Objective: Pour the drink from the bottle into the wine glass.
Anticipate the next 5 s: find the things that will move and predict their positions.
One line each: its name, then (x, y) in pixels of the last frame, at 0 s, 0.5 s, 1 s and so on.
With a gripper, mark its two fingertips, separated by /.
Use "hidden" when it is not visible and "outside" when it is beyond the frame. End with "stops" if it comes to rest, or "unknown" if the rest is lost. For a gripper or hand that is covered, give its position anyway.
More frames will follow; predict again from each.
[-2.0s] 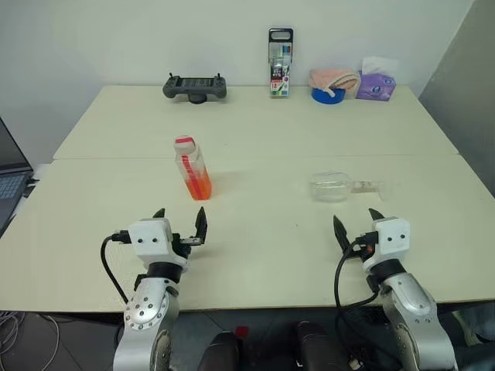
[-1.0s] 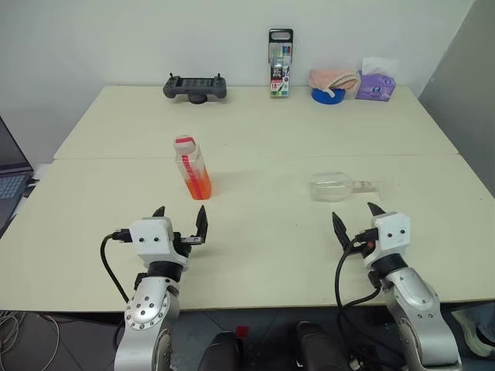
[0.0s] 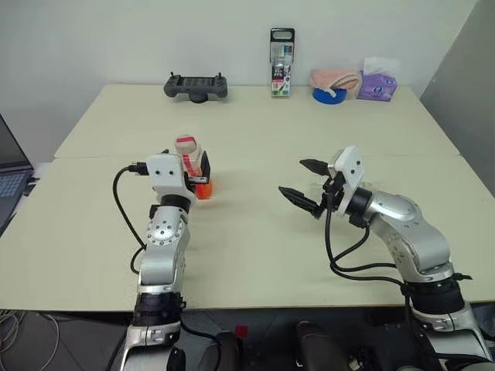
clear bottle of orange drink: (193, 169) (193, 169) (219, 179) (268, 204) (280, 207) (291, 222) (290, 213) (287, 201) stops
white bottle cap with red stripe: (184, 144) (184, 144) (215, 151) (272, 175) (286, 179) (300, 196) (295, 186) (291, 174) stops
left gripper: (168, 149)/(205, 150) (176, 145)/(212, 144) (205, 155)/(231, 160) (265, 177)/(287, 195) (279, 180)/(301, 202) (294, 195)/(317, 219) (289, 188)/(311, 209) (283, 176)/(309, 193) (282, 174)/(306, 194) (280, 173)/(302, 195) (282, 175)/(307, 194)
right gripper: (278, 187)/(299, 161) (278, 191)/(299, 164) (281, 185)/(302, 158) (275, 187)/(295, 158) (275, 188)/(288, 167) (292, 210)/(295, 184) (281, 211)/(284, 176) (269, 193)/(287, 159) (272, 183)/(293, 160) (275, 175)/(295, 162) (282, 182)/(292, 160)

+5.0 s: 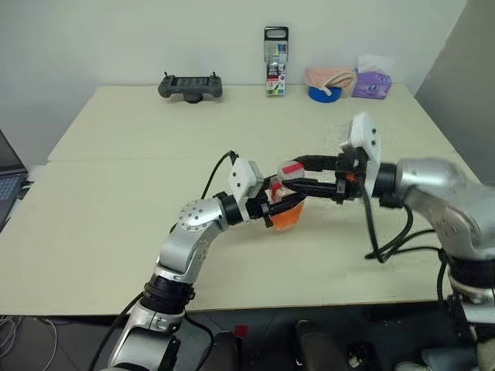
white bottle cap with red stripe: (291, 172) (286, 175) (293, 177) (294, 174) (294, 172) (295, 170) (296, 168) (294, 174) (301, 172) stops
left gripper: (282, 175)/(307, 194) (281, 179)/(306, 195) (287, 181)/(312, 199) (286, 178)/(311, 198) (286, 176)/(310, 196) (288, 174)/(313, 192) (289, 172)/(316, 189) (287, 177)/(312, 193) (292, 175)/(319, 192) (290, 175)/(314, 194) (290, 175)/(315, 194)
right gripper: (282, 182)/(292, 160) (282, 187)/(276, 162) (302, 189)/(302, 147) (289, 182)/(310, 153) (285, 178)/(310, 155) (287, 179)/(299, 156) (290, 180)/(288, 157) (296, 179)/(289, 142) (313, 164)/(324, 129) (285, 183)/(312, 156) (279, 176)/(308, 152)

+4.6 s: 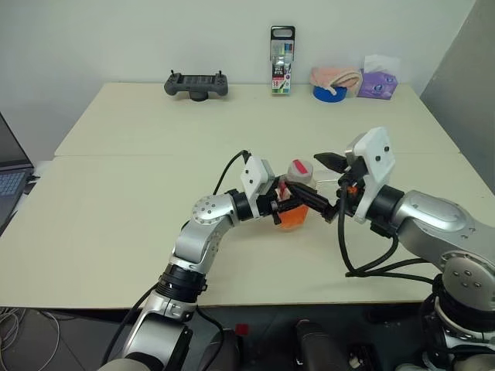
right gripper: (285, 182)/(313, 155) (277, 174)/(307, 151) (271, 169)/(302, 147) (285, 182)/(314, 159) (292, 192)/(320, 167) (275, 185)/(303, 162) (271, 166)/(301, 145) (272, 170)/(301, 149) (278, 179)/(305, 159) (280, 170)/(300, 157) (285, 168)/(299, 156)

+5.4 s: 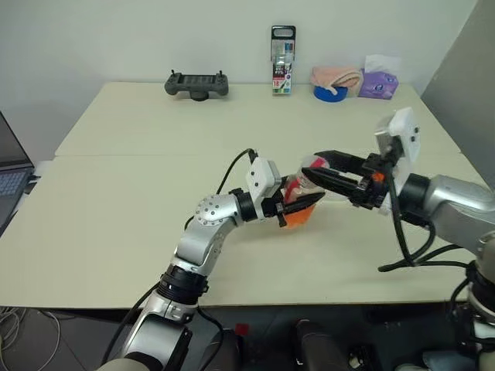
clear bottle of orange drink: (303, 194) (292, 193) (292, 190) (227, 161) (172, 154) (166, 161) stops
white bottle cap with red stripe: (315, 168) (379, 168) hidden hidden hidden hidden hidden hidden hidden (377, 230) (377, 230)
clear wine glass: (348, 187) (348, 187) (348, 187) (348, 187) (348, 187) (348, 187) (348, 187) (347, 185) (345, 183) (342, 181) (259, 130)
left gripper: (298, 174)/(326, 193) (288, 171)/(315, 187) (288, 169)/(313, 184) (217, 141)/(241, 145) (155, 134)/(183, 134) (148, 145)/(184, 148) (150, 166)/(183, 171) (189, 181)/(218, 192) (228, 196)/(253, 213) (258, 207)/(279, 230) (210, 204)/(235, 220)
right gripper: (301, 169)/(314, 154) (363, 166)/(380, 158) (372, 222)/(391, 216) (284, 208)/(306, 181) (223, 191)/(246, 160) (233, 193)/(255, 164) (260, 189)/(281, 161) (297, 191)/(312, 168) (334, 192)/(344, 175) (361, 192)/(367, 180) (252, 154)/(260, 149)

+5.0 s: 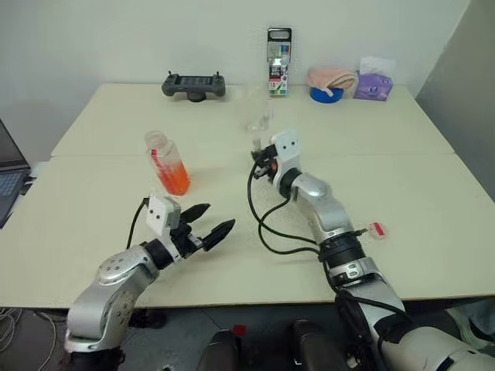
clear bottle of orange drink: (166, 163) (166, 163) (166, 163) (166, 163) (166, 163) (166, 163) (168, 163) (192, 150) (227, 131) (234, 123) (231, 117)
clear wine glass: (259, 130) (248, 162) (262, 176) stops
left gripper: (210, 204)/(235, 220) (207, 209)/(232, 223) (203, 206)/(229, 220) (169, 196)/(199, 204) (144, 179)/(178, 184) (149, 155)/(184, 160) (152, 147)/(181, 149) (186, 132)/(207, 140) (239, 111)/(250, 132) (252, 106)/(255, 132) (251, 104)/(250, 131)
right gripper: (252, 154)/(260, 149) (247, 182)/(254, 178) (256, 198)/(265, 193) (289, 211)/(302, 192) (327, 200)/(342, 168) (325, 177)/(336, 141) (325, 175)/(337, 138) (323, 182)/(342, 149) (318, 187)/(346, 161) (318, 192)/(347, 167) (317, 194)/(346, 169)

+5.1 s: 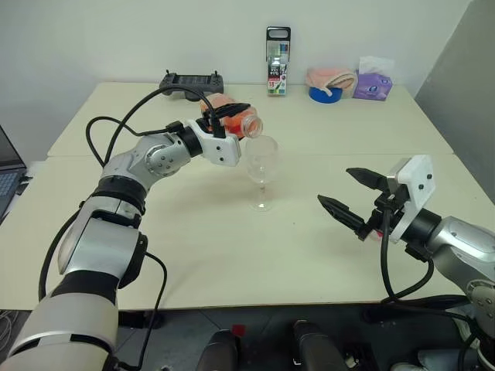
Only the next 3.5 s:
clear bottle of orange drink: (230, 115) (230, 106) (230, 100) (232, 105) (199, 128) (161, 150) (158, 162) (157, 162)
left gripper: (251, 104)/(249, 131) (253, 98)/(250, 123) (255, 94)/(250, 118) (253, 93)/(251, 119) (199, 109)/(212, 123) (145, 132)/(171, 133) (138, 148)/(170, 150) (133, 154)/(170, 157)
right gripper: (317, 195)/(346, 169) (314, 199)/(342, 173) (311, 201)/(338, 174) (311, 195)/(338, 167) (287, 186)/(309, 153) (257, 182)/(274, 143) (248, 184)/(265, 144) (250, 182)/(267, 143)

